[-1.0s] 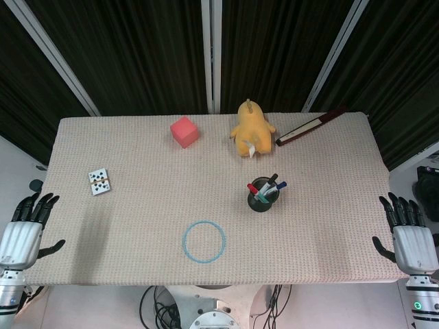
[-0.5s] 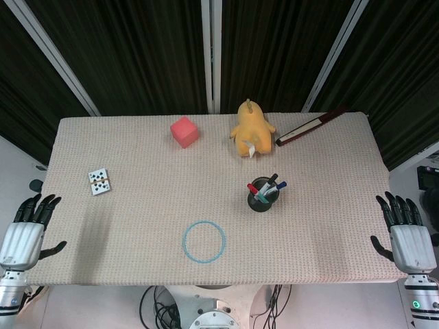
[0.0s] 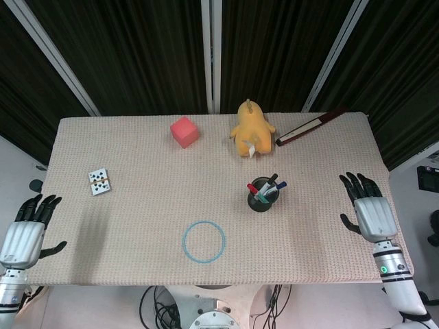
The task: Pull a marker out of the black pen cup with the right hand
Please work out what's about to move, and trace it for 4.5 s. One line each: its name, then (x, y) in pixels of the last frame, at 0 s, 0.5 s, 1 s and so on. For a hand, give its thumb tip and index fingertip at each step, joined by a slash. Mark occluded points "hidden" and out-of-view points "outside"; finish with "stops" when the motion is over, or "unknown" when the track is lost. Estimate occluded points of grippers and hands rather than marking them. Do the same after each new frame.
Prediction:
blue-capped white marker: (272, 191) (272, 191) (272, 191) (272, 191) (272, 191) (272, 189) (273, 186) (287, 179) (322, 177) (315, 193)
right robot hand: (342, 215)/(340, 175) (305, 199)/(298, 174) (288, 194)/(282, 177) (282, 192)/(277, 179) (279, 191)/(276, 180) (277, 190)/(275, 181) (276, 188)/(275, 181) (295, 183)/(296, 178) (328, 182)/(331, 178) (322, 202)/(322, 195)

